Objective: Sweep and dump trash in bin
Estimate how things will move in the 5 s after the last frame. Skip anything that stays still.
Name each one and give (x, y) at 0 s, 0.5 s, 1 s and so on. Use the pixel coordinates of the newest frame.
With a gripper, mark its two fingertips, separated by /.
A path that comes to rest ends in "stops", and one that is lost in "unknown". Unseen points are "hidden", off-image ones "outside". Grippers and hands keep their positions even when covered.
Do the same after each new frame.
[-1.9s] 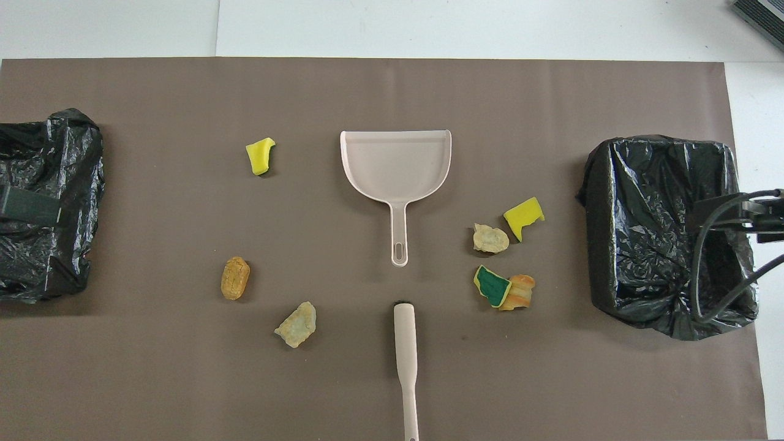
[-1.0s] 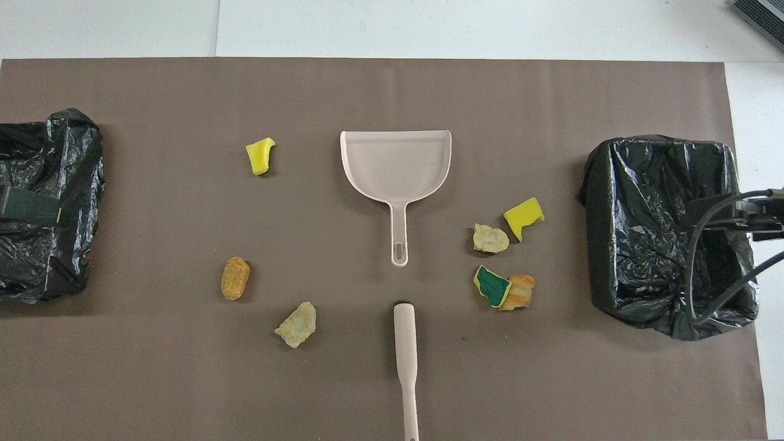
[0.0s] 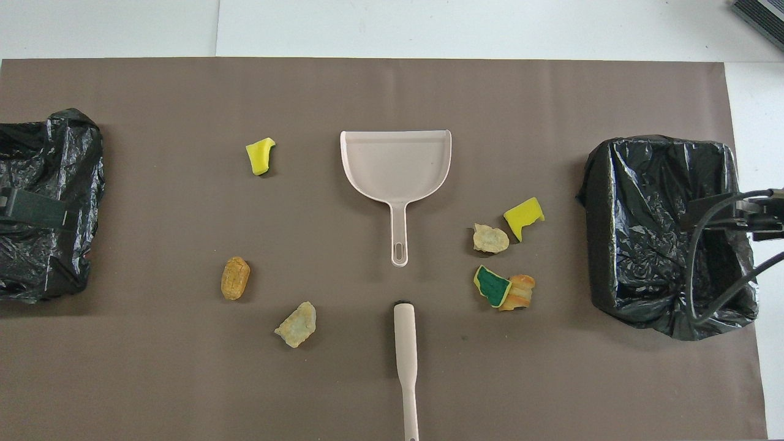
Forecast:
beige hand brush: (407, 372) (407, 372) (407, 372) (407, 372) (407, 372) (407, 372) (407, 372) (403, 370) (382, 351) (324, 286) (257, 186)
robot's left gripper: (67, 221)/outside (75, 222)/(1, 215) (211, 234)/(145, 228) (339, 296)/(282, 289) (420, 364)/(370, 358) (429, 392)/(382, 386) (440, 413)/(393, 407) (427, 415)/(400, 411) (394, 391)/(380, 391) (334, 327)/(319, 327) (259, 221)/(244, 218)
robot's right gripper: (753, 231)/(685, 222) (753, 231)/(685, 222) (753, 231)/(685, 222) (753, 231)/(685, 222) (753, 231)/(685, 222) (752, 245)/(684, 237) (750, 247)/(683, 239) (748, 248)/(681, 240) (725, 245)/(658, 241) (642, 217)/(581, 209) (496, 196)/(446, 185)

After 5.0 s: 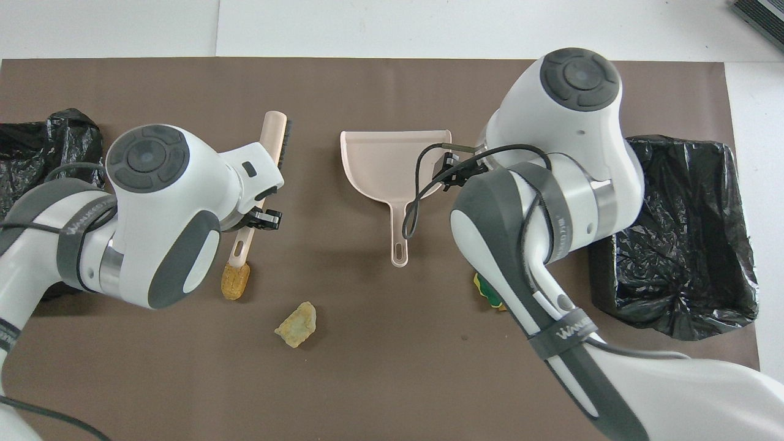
beige dustpan: (397, 179) (397, 179) (397, 179) (402, 175) (397, 169) (427, 192) (415, 264) (401, 285) (399, 290) stops
beige hand brush: (257, 187) (230, 116) (223, 110) (225, 166) (235, 225) (235, 258) (189, 274) (162, 302) (179, 316) (238, 323) (311, 342)
yellow sponge scrap: hidden (260, 156) (260, 157) (261, 187) (271, 237) (275, 262) (276, 265) (276, 265) (276, 265) (299, 261) (342, 259)
brown oval bread nugget: (235, 278) (235, 278) (235, 278) (235, 278) (235, 278) (235, 278) (235, 278) (235, 278) (235, 278) (272, 278) (335, 287)
robot's left gripper: (260, 223)/(245, 220) (216, 142)/(205, 135) (206, 139)/(196, 130) (203, 181)/(197, 170) (206, 249)/(200, 238) (199, 285)/(193, 273) (165, 305)/(155, 294) (152, 337)/(137, 332) (171, 351)/(156, 351) (248, 351)/(234, 352) (319, 373)/(305, 372)
robot's right gripper: (499, 195)/(448, 185) (420, 223)/(373, 216) (418, 235)/(375, 231) (406, 232)/(388, 230) (412, 221)/(397, 223) (483, 236)/(468, 245) (483, 283)/(477, 299) (467, 287)/(464, 304) (466, 292)/(464, 308) stops

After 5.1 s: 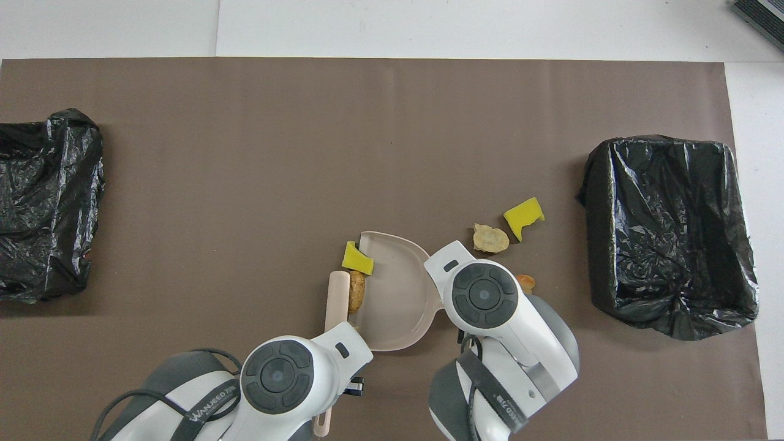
beige hand brush: (332, 350) (364, 352) (312, 366) (308, 395) (354, 376) (397, 355) (348, 333) (321, 309) (267, 254) (282, 249) (336, 292)
yellow sponge scrap: (356, 258) (356, 258) (356, 259) (353, 276) (357, 275) (366, 270) (343, 249) (327, 229) (321, 234) (325, 239) (365, 287)
brown oval bread nugget: (355, 292) (395, 292) (391, 292) (394, 304) (399, 301) (412, 277) (412, 277) (413, 274) (419, 271) stops
pale bread chunk with striped crust: hidden (343, 344) (344, 352) (347, 355) (359, 340) (414, 311) (411, 313) (410, 310) stops
robot's left gripper: (336, 382)/(322, 381) (369, 386)/(355, 383) (323, 402)/(308, 404) outside (373, 410)/(360, 417) (417, 383)/(403, 387) (363, 360)/(348, 363) (330, 339)/(315, 340) (266, 288)/(251, 285) (274, 278)/(262, 273) (324, 327)/(313, 320)

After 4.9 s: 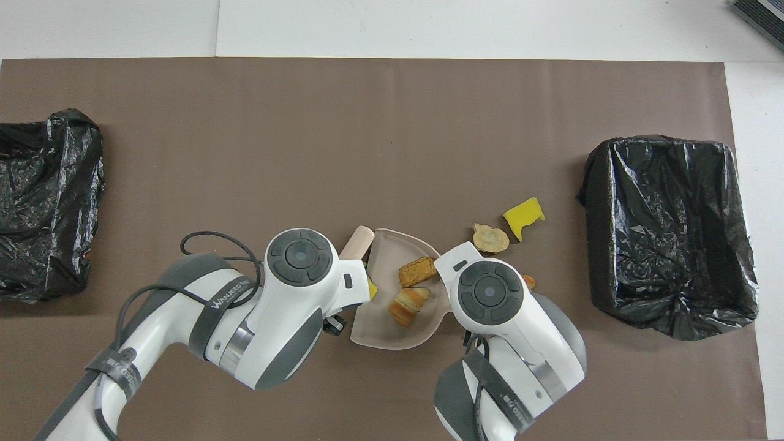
beige dustpan: (409, 292) (409, 292) (409, 292) (453, 265) (557, 233) (701, 243) (762, 239) (765, 239) (768, 241) (773, 238) (723, 217)
beige hand brush: (331, 288) (362, 312) (330, 306) (310, 329) (314, 366) (335, 386) (341, 393) (343, 394) (347, 394) stops
yellow sponge scrap: (365, 287) hidden (383, 306) (423, 281) (521, 249) (668, 260) (736, 258) (724, 261) (709, 257) stops
brown oval bread nugget: (419, 271) (419, 271) (419, 271) (464, 247) (570, 217) (716, 227) (776, 221) (755, 223) (680, 223) (657, 223) (657, 223)
pale bread chunk with striped crust: (409, 306) (416, 309) (415, 309) (454, 286) (554, 259) (700, 271) (768, 266) (757, 266) (725, 271) (698, 268) (688, 266)
robot's left gripper: (316, 317)/(305, 310) (353, 348)/(341, 341) (325, 337)/(312, 331) (296, 355)/(281, 352) (319, 405)/(304, 405) (343, 433)/(329, 434) outside outside (356, 438)/(331, 438) (336, 353)/(283, 349) (230, 271)/(168, 258)
robot's right gripper: (478, 300)/(475, 316) (478, 300)/(475, 316) (478, 300)/(475, 316) (502, 286)/(497, 302) (640, 263)/(632, 280) outside outside outside outside outside outside

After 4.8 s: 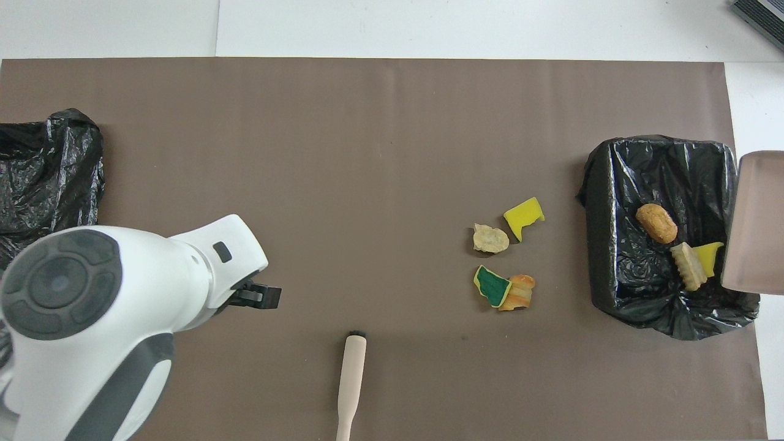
beige dustpan: (764, 224) (637, 203) (517, 185) (428, 188) (358, 190) stops
robot's left gripper: (265, 293)/(205, 282) (162, 246)/(90, 231) (120, 224)/(44, 213) (102, 216)/(26, 208) (88, 215)/(11, 208) (66, 216)/outside (66, 217)/outside (62, 218)/outside (61, 219)/outside (101, 211)/(26, 201) (296, 208)/(235, 199)
robot's right gripper: outside (748, 223)/(731, 239) (537, 261)/(517, 264) (386, 247)/(368, 245) (356, 247)/(340, 244) (365, 248)/(349, 248) (363, 244)/(347, 244) (377, 244)/(335, 242) (383, 318)/(325, 316) (367, 436)/(313, 433) outside

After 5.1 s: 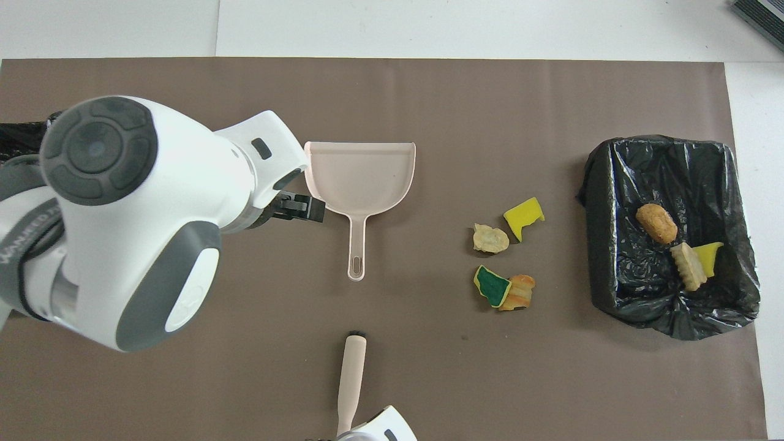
beige dustpan: (359, 190) (359, 190) (359, 190) (359, 190) (365, 180) (358, 172) (343, 194) (354, 234) (363, 257) (362, 267) (360, 271)
beige hand brush: (350, 391) (350, 391) (351, 391) (352, 389) (388, 375) (440, 349) (501, 294) (545, 251) (531, 252) (501, 266) (527, 258)
notched yellow sponge scrap: (523, 217) (523, 217) (523, 217) (523, 217) (523, 217) (523, 217) (523, 217) (523, 217) (503, 222) (472, 227) (454, 223)
small beige bread chunk: (490, 239) (490, 239) (490, 239) (490, 239) (490, 239) (490, 239) (490, 239) (490, 239) (476, 245) (453, 254) (430, 263)
robot's left gripper: (309, 210)/(250, 201) (370, 229)/(321, 222) (374, 232)/(329, 227) (377, 233)/(335, 228) (364, 231)/(349, 227) (323, 210)/(311, 199) (289, 214)/(286, 198) (305, 241)/(305, 225) (312, 263)/(313, 246) (310, 272)/(311, 256) (307, 276)/(308, 260)
robot's right gripper: outside outside outside outside (382, 427)/(369, 426) (453, 392)/(440, 393) (520, 333)/(508, 338) (575, 269)/(561, 272) (555, 279)/(542, 280) (488, 295)/(476, 296) (526, 278)/(513, 279)

